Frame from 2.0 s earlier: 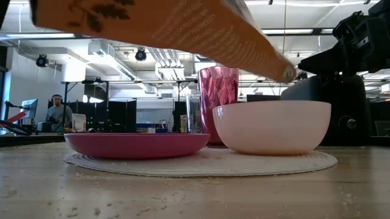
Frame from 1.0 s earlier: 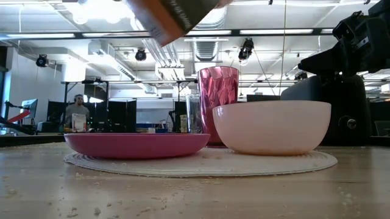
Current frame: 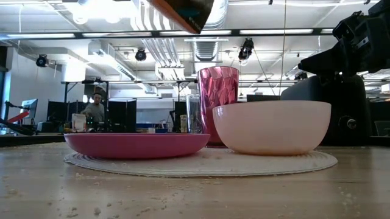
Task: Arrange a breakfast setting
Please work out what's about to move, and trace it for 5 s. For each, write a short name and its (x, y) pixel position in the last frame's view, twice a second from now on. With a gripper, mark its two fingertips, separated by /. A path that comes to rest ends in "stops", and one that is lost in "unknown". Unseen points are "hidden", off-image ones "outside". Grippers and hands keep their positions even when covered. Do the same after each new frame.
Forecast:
orange granola bag: (180, 0) (145, 26) (106, 61) (86, 78) (75, 90) (71, 95) (72, 94) stops
robot's left gripper: outside (138, 3)/(138, 3) (101, 50)/(101, 50) (78, 83)/(78, 83) (67, 96)/(67, 96) (60, 97)/(65, 98) (59, 96)/(72, 98) (59, 85)/(78, 89) (67, 71)/(85, 74) (66, 61)/(85, 63) (72, 37)/(88, 40)

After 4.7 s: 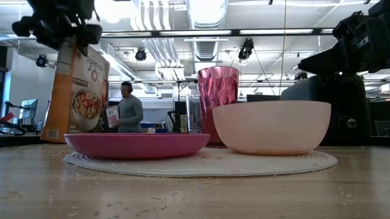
robot's left gripper: (68, 53)/(86, 55) (75, 30)/(90, 33) (83, 19)/(99, 20) (128, 19)/(142, 18) (171, 33)/(184, 28) (186, 29)/(200, 21) (188, 15)/outside (185, 12)/outside (175, 15)/outside (169, 17)/(181, 1) (165, 14)/outside
robot's right gripper: (301, 64)/(299, 67) (301, 64)/(299, 67) (301, 64)/(299, 67) (301, 64)/(299, 67) (301, 64)/(299, 67) (301, 64)/(299, 67) (301, 64)/(299, 67) (301, 64)/(299, 67) (299, 47)/(297, 51) (298, 49)/(299, 52) (301, 45)/(307, 51)

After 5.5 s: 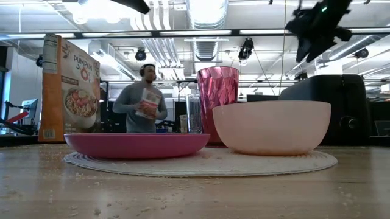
robot's left gripper: (149, 12)/outside (127, 6)/outside stops
robot's right gripper: (296, 61)/(304, 61) (303, 68)/(312, 68) (294, 79)/(302, 79) (291, 85)/(298, 84) (295, 83)/(301, 82) (292, 82)/(298, 82) (294, 82)/(300, 82) (295, 84)/(300, 84) (297, 88)/(301, 88) (299, 89)/(300, 89) (295, 77)/(296, 77)

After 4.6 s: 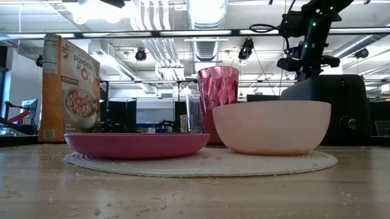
bagel half: hidden (300, 80) (300, 69) (301, 78) (300, 69) (285, 45) (268, 11) (245, 1) (216, 25) (187, 56) (174, 80)
black toaster: (327, 110) (323, 109) (312, 108) (307, 111) stops
robot's left gripper: (124, 7)/outside (125, 6)/outside (127, 4)/outside (127, 4)/outside (127, 3)/outside (128, 2)/outside (132, 1)/outside (133, 3)/outside (133, 2)/outside (132, 4)/outside (131, 5)/outside
robot's right gripper: (299, 89)/(300, 88) (295, 73)/(295, 73) (294, 61)/(295, 61) (298, 75)/(299, 75) (297, 65)/(297, 65) (285, 47)/(286, 47) (266, 8)/(266, 9) outside outside (184, 27)/(184, 28) (175, 40)/(176, 41)

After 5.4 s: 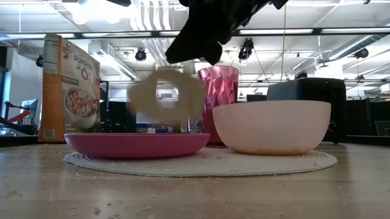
robot's left gripper: (131, 5)/outside (130, 6)/outside (127, 9)/outside (121, 13)/(131, 2) (119, 19)/(130, 13) (112, 57)/(123, 56) (115, 50)/(125, 41) (110, 56)/(121, 46) (86, 69)/(93, 66) (71, 80)/(74, 72) (99, 63)/(101, 51)
robot's right gripper: (172, 35)/(172, 39) (180, 13)/(180, 21) (226, 5)/(225, 11) (250, 41)/(251, 47) (261, 45)/(262, 52) (269, 48)/(269, 54) (294, 51)/(293, 56) (300, 58)/(301, 64) (303, 58)/(306, 67) (281, 49)/(288, 61) (317, 35)/(328, 45)

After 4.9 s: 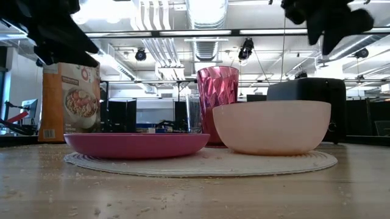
robot's left gripper: (97, 64)/(97, 52) (98, 61)/(96, 50) (96, 51)/(89, 39) (96, 50)/(88, 38) (95, 52)/(87, 41) (93, 54)/(86, 45) (93, 54)/(85, 45) (93, 55)/(85, 45) (93, 55)/(86, 45) (93, 55)/(86, 44) (94, 50)/(88, 36)
robot's right gripper: (306, 37)/(316, 48) outside outside outside outside outside outside outside outside outside outside

